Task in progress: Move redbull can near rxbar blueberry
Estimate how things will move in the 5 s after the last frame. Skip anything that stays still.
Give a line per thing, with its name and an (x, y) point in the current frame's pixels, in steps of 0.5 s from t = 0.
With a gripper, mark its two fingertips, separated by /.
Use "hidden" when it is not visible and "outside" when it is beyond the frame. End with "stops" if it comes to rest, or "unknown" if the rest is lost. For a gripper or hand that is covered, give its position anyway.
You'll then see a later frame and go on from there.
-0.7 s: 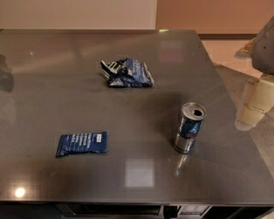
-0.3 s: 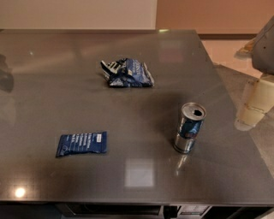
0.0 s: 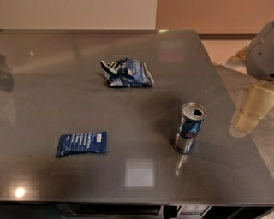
blue and silver Red Bull can: (189, 128) (189, 128) (189, 128) (189, 129) (187, 130) (178, 126) (161, 122) (142, 122) (125, 132) (112, 139) (109, 140)
robot gripper: (235, 134)/(227, 63) (223, 148)/(208, 78) (212, 154)/(196, 88) (201, 155)/(188, 96) (188, 140)/(182, 111) (177, 131)/(173, 105) (160, 125)/(157, 100) (141, 126)/(138, 100) (123, 136)/(120, 110) (111, 144)/(107, 117) (107, 147)/(103, 119)

